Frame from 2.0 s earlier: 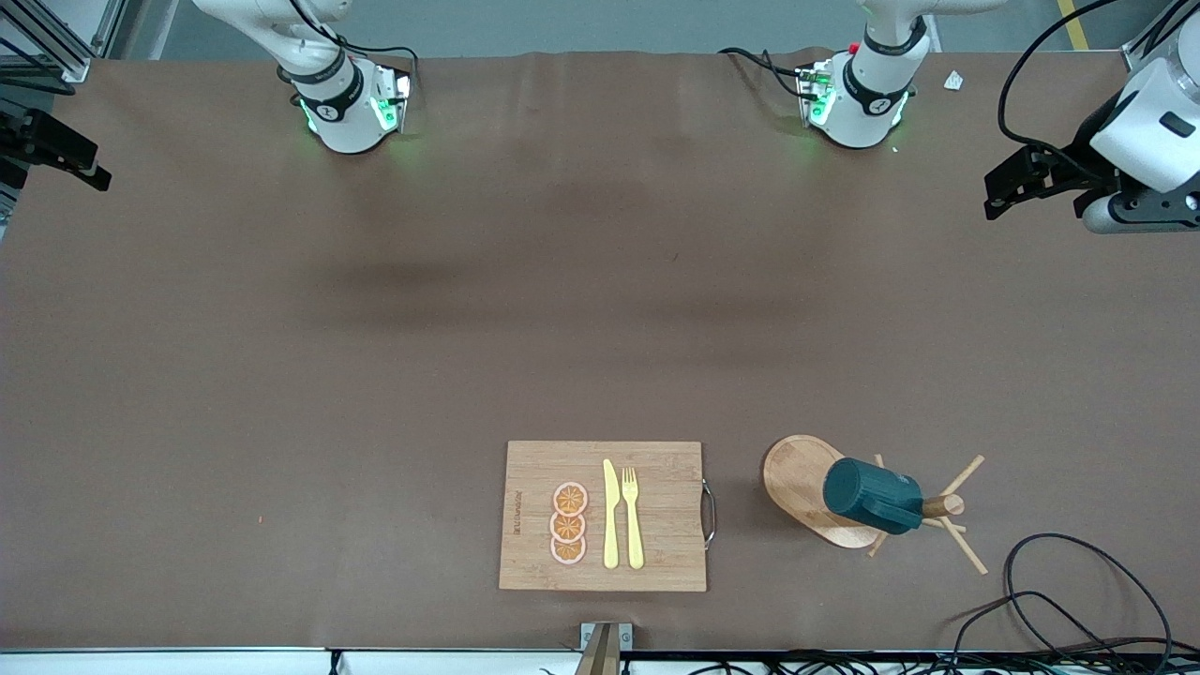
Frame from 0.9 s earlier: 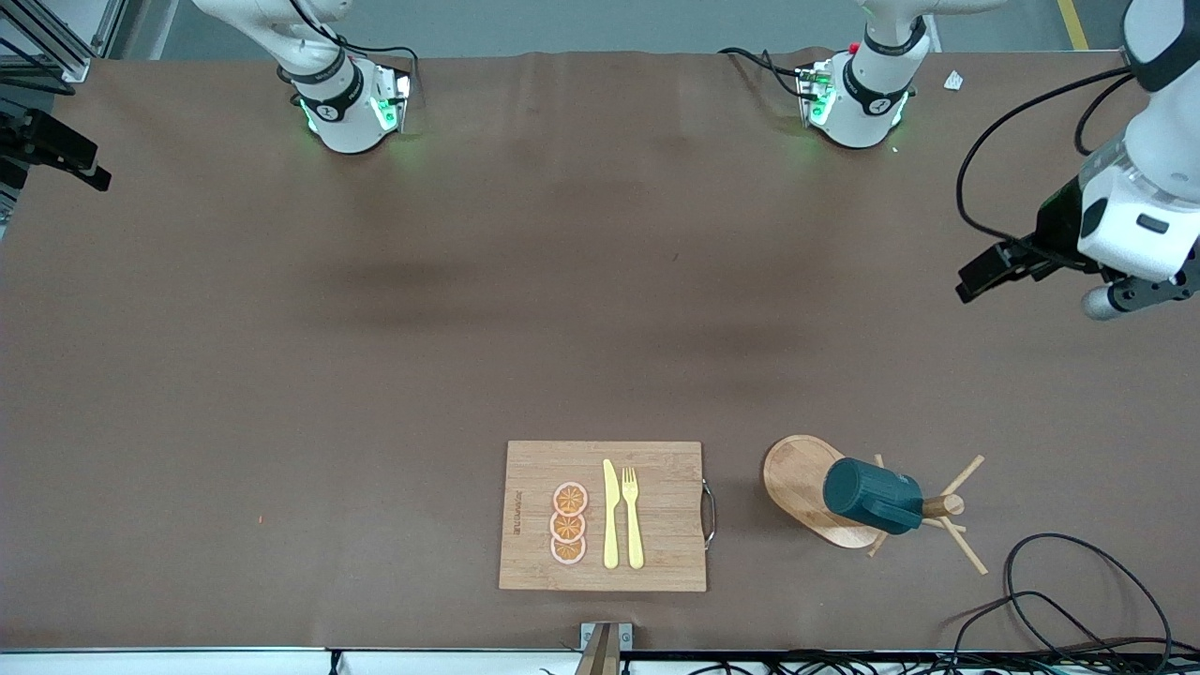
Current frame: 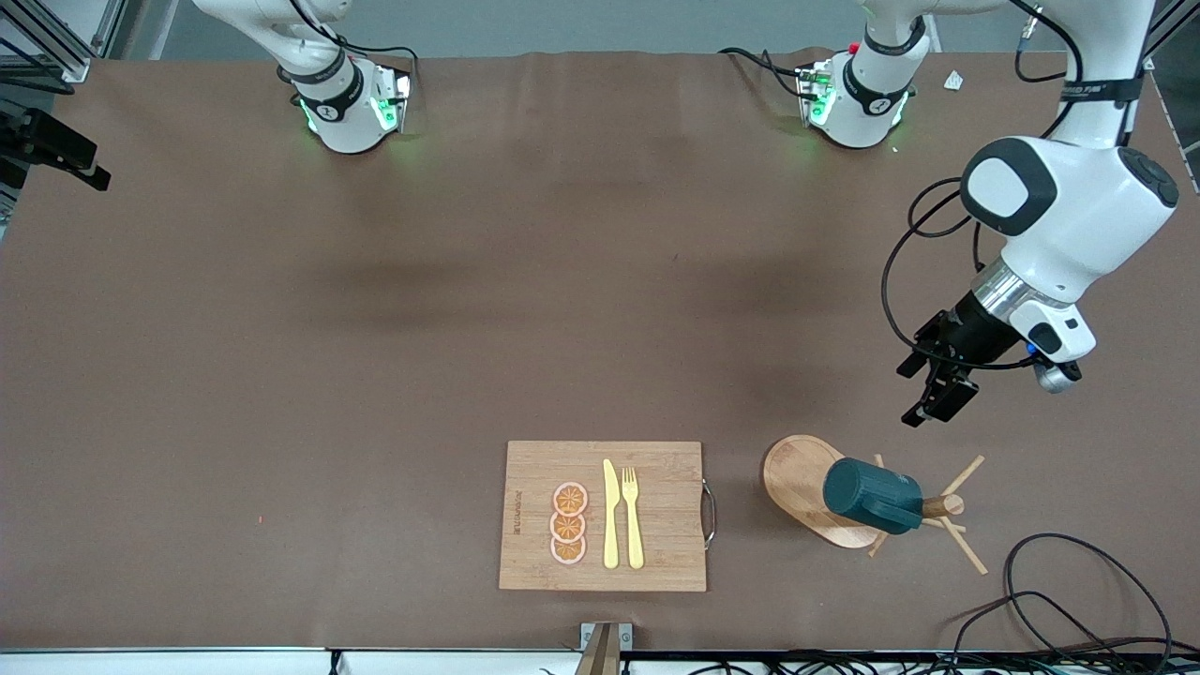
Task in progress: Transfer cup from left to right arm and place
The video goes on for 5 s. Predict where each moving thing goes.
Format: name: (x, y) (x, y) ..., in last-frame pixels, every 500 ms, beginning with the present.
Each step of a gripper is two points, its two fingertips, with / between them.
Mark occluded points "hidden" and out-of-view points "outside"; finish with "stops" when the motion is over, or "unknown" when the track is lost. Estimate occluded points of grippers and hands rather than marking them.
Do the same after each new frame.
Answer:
dark teal cup: (872, 495) (872, 495) (872, 495) (872, 495) (872, 495) (873, 491) (857, 488) (828, 477) (795, 466) (758, 455) (686, 442)
robot's left gripper: (909, 423)/(904, 377) (888, 452)/(864, 408) (895, 466)/(865, 423) (898, 488)/(865, 444) (899, 513)/(863, 468) (867, 519)/(835, 476) (845, 518)/(819, 480) (816, 505)/(795, 468) (781, 491)/(768, 456) (723, 470)/(728, 440) (635, 442)/(658, 419)

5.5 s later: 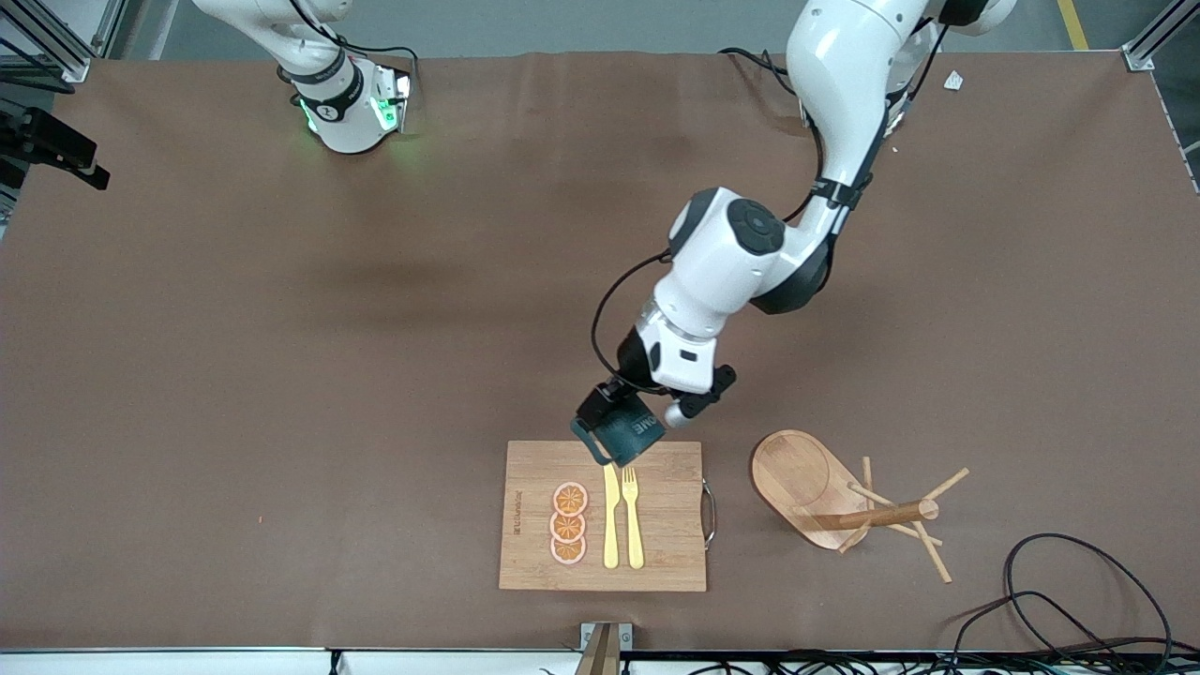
dark teal cup: (619, 429) (577, 377) (540, 323) (531, 306) (529, 287) stops
robot's left gripper: (582, 429)/(615, 404) (539, 377)/(577, 353) (513, 330)/(556, 315) (511, 316)/(554, 313) (513, 304)/(554, 304) (511, 285)/(556, 286) (509, 269)/(554, 270) (506, 258)/(552, 256) (499, 206)/(545, 193) (520, 203)/(567, 177) (606, 251)/(662, 218)
robot's right gripper: (24, 182)/(104, 183) (34, 202)/(112, 204) (37, 227)/(113, 229) (54, 262)/(126, 266) (72, 280)/(141, 283) (106, 307)/(170, 309) (137, 311)/(198, 319) (189, 320)/(249, 330) (233, 340)/(291, 348) (261, 345)/(316, 351) (324, 352)/(379, 353)

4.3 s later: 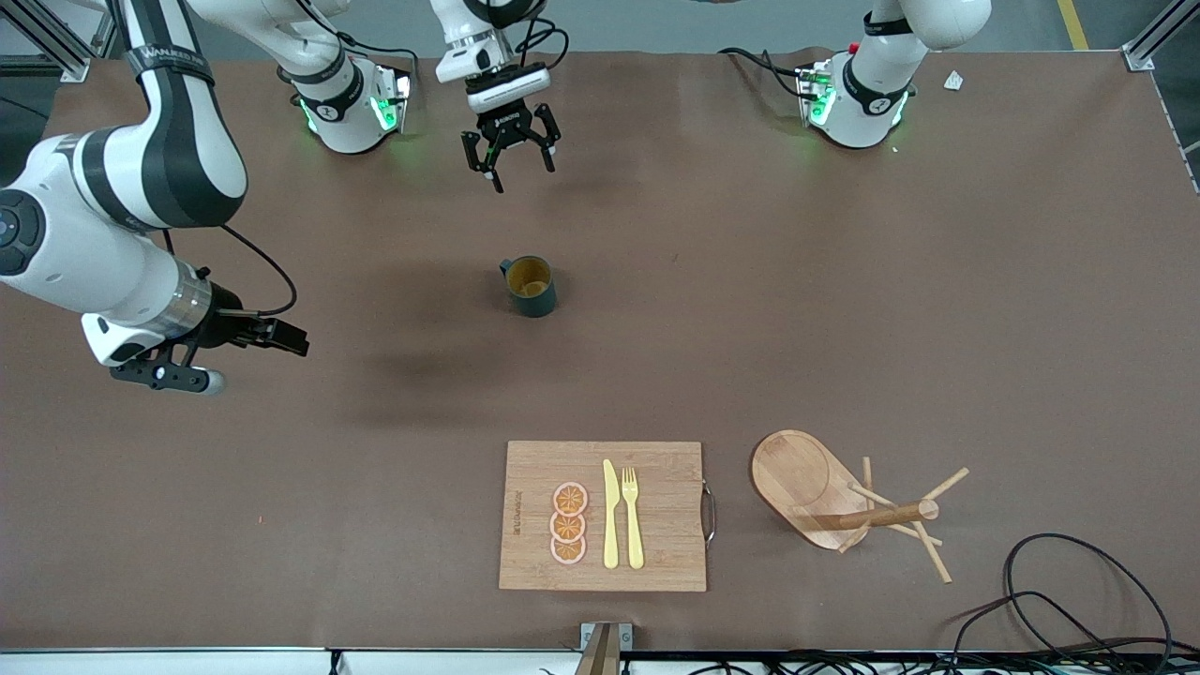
dark teal cup: (529, 287) (529, 287) (529, 287) (529, 287) (529, 287) (529, 287) (529, 287) (528, 289) (520, 296) (472, 314) (360, 340)
robot's left gripper: (503, 191)/(550, 172) (557, 230)/(608, 199) (673, 284)/(734, 250) (834, 310)/(904, 282) (958, 285)/(1039, 272) (1052, 236)/(1137, 238) (1044, 222)/(1129, 226) (1045, 226)/(1130, 229) stops
robot's right gripper: (247, 341)/(303, 349) (294, 353)/(349, 356) (373, 351)/(428, 346) (427, 353)/(478, 343) (446, 335)/(496, 324) (453, 314)/(502, 300) (471, 293)/(520, 279) (478, 293)/(524, 280) (494, 301)/(505, 298) (462, 317)/(465, 316) (328, 357)/(330, 356)

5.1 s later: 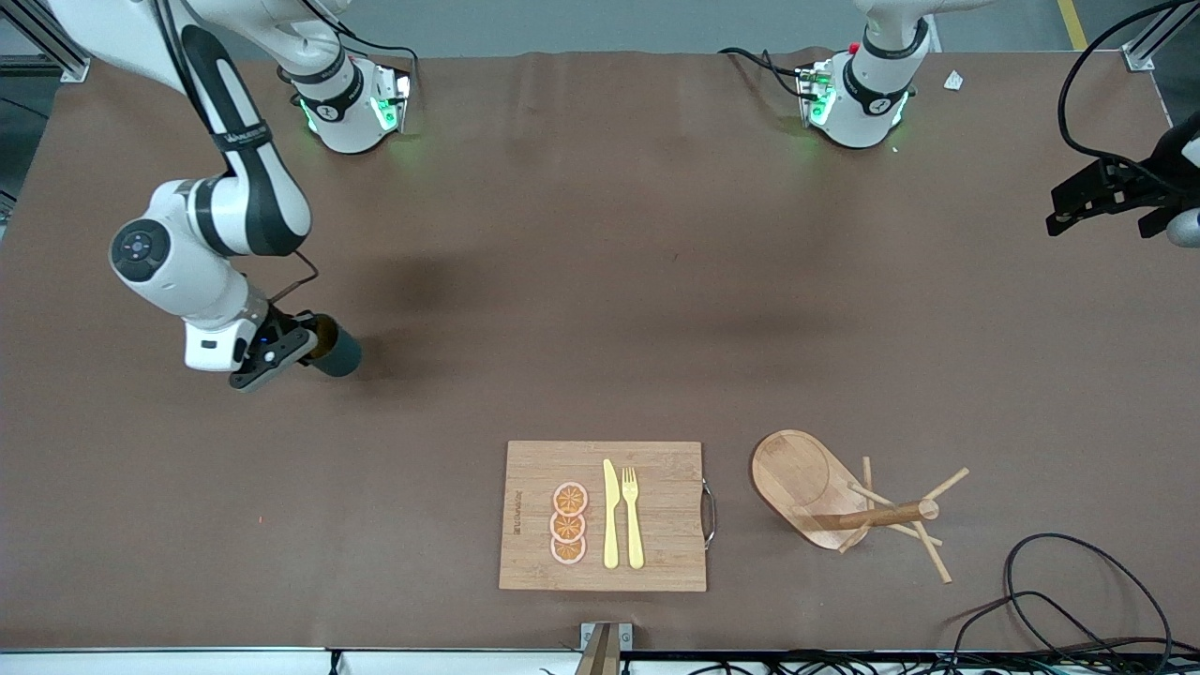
dark teal cup: (328, 347) (289, 353) (274, 355) stops
robot's left gripper: (1052, 229)/(1138, 231) (1050, 231)/(1136, 233) (1048, 234)/(1132, 236) (1046, 239)/(1130, 241) (1047, 241)/(1131, 243) (1047, 242)/(1132, 244) (1039, 242)/(1122, 245) (1012, 227)/(1093, 234) stops
robot's right gripper: (304, 361)/(306, 359) (256, 370)/(258, 368) (249, 372)/(251, 370) (239, 377)/(252, 364) (208, 391)/(251, 354) (189, 359)/(245, 339) (139, 313)/(203, 304) (85, 286)/(157, 283) (71, 282)/(145, 280) (81, 265)/(154, 261) (55, 241)/(132, 238)

